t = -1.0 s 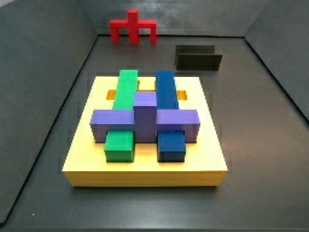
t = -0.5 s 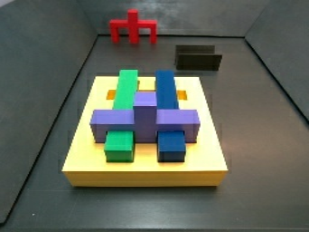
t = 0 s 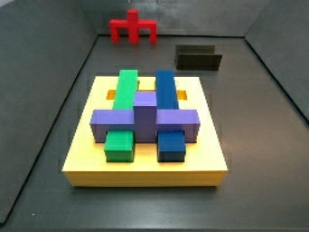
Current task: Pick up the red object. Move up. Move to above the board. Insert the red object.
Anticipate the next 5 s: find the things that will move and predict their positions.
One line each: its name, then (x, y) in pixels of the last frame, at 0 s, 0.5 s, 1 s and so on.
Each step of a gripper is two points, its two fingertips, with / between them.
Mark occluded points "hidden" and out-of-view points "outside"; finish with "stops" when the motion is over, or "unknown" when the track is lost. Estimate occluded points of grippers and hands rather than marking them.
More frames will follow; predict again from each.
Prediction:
red three-pronged block: (133, 27) (133, 27) (133, 27) (133, 27) (133, 27) (131, 26) (130, 25) (130, 25) (129, 12) hidden hidden
robot gripper: (129, 3)/(158, 3) (119, 3)/(146, 4) (117, 13)/(144, 15) (116, 16)/(143, 18) (117, 19)/(143, 20) (122, 18)/(138, 19) (124, 17)/(136, 18) (124, 17)/(136, 18) (123, 3)/(135, 4) outside outside

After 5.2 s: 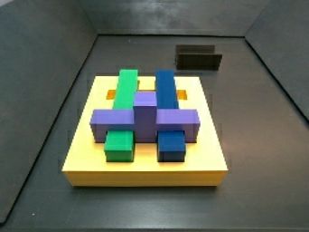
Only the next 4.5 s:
red three-pronged block: hidden hidden hidden hidden (143, 13) (147, 39) (147, 56) (147, 64) (147, 70) (145, 76)
robot gripper: outside outside outside outside outside (134, 26)/(160, 26) (134, 45)/(159, 44) (135, 54)/(159, 54) (135, 61)/(158, 60) (134, 66)/(156, 66)

